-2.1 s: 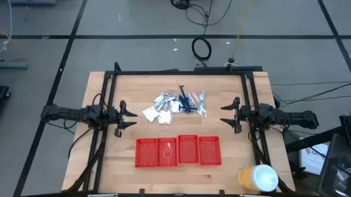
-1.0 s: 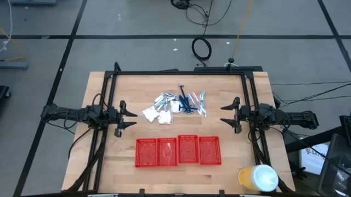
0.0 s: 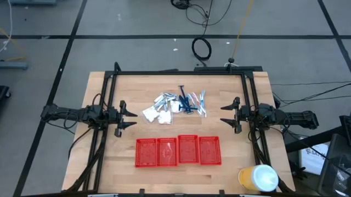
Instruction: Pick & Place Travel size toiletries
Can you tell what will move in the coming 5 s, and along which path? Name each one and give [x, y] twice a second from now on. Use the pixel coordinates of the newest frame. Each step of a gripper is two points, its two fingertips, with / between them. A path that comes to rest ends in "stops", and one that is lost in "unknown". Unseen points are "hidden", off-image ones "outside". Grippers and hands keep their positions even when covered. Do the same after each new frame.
robot's right gripper: [220, 119]/[220, 110] [220, 119]/[220, 110] [220, 119]/[220, 110] [220, 119]/[220, 110] [220, 119]/[220, 110] [220, 119]/[220, 110] [220, 119]/[220, 110] [220, 119]/[220, 110] [225, 114]/[223, 105] [228, 98]/[231, 90] [234, 86]/[241, 84]

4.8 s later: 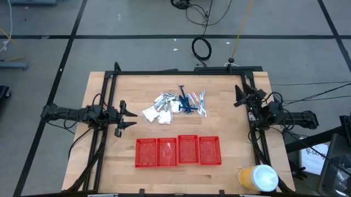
light blue wrapped toothbrush: [202, 102] [202, 102] [202, 102] [202, 102] [202, 102] [202, 104] [201, 111] [200, 118] [203, 129] [206, 140] [208, 147]
robot's right gripper: [235, 86]/[241, 83] [228, 92]/[231, 88] [205, 95]/[211, 90] [201, 95]/[208, 92] [200, 95]/[205, 92] [200, 91]/[201, 90] [196, 86]/[197, 85] [192, 112]/[192, 111] [200, 134]/[200, 133] [203, 137]/[203, 136] [204, 145]/[204, 143]

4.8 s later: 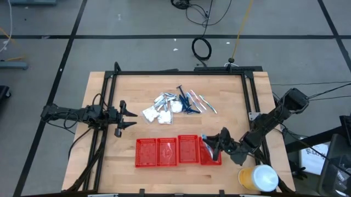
green wrapped toothbrush: [208, 105] [208, 105] [208, 105] [208, 105] [208, 105] [208, 105] [207, 105] [206, 105] [205, 111] [204, 119] [204, 129]
robot's right gripper: [203, 140]/[204, 138] [204, 147]/[205, 143] [202, 145]/[204, 138] [195, 124]/[198, 117] [208, 102]/[213, 98] [210, 109]/[214, 105] [213, 110]/[215, 108] [210, 108]/[210, 108] [207, 104]/[207, 104] [208, 116]/[208, 115] [208, 137]/[208, 137]

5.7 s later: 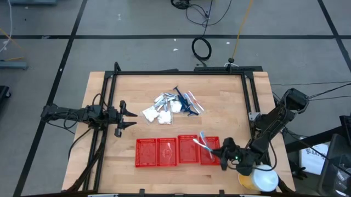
robot's right gripper: [212, 152]/[212, 152] [212, 153]/[213, 151] [209, 151]/[212, 145] [200, 149]/[200, 147] [195, 144]/[195, 144] [197, 129]/[197, 129] [198, 100]/[198, 100] [198, 101]/[201, 97] [198, 105]/[201, 101] [199, 104]/[200, 103] [198, 103]/[198, 103]

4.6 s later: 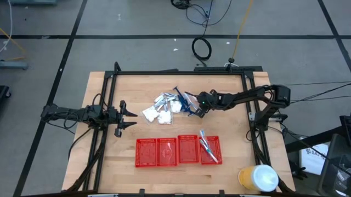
pink wrapped toothbrush: [194, 102] [194, 103] [201, 135] [204, 145] stops
robot's right gripper: [199, 104]/[200, 103] [198, 106]/[199, 106] [207, 139]/[207, 138] [209, 151]/[210, 150] [208, 152]/[210, 148] [202, 152]/[204, 145] [192, 144]/[192, 143] [195, 135]/[195, 135] [199, 125]/[199, 125] [192, 109]/[195, 105] [193, 107]/[196, 102]

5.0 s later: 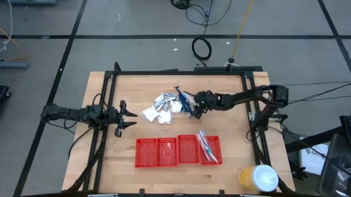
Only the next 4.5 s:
blue wrapped toothbrush: [193, 103] [193, 100] [198, 109] [204, 135] [204, 147] [203, 148] [201, 149] [201, 150] [197, 151] [194, 152]
robot's right gripper: [193, 107]/[196, 102] [195, 104]/[196, 103] [203, 107]/[203, 107] [208, 144]/[208, 144] [207, 153]/[208, 152] [206, 154]/[208, 149] [203, 150]/[205, 144] [189, 148]/[189, 148] [188, 148]/[188, 148] [196, 138]/[196, 138]

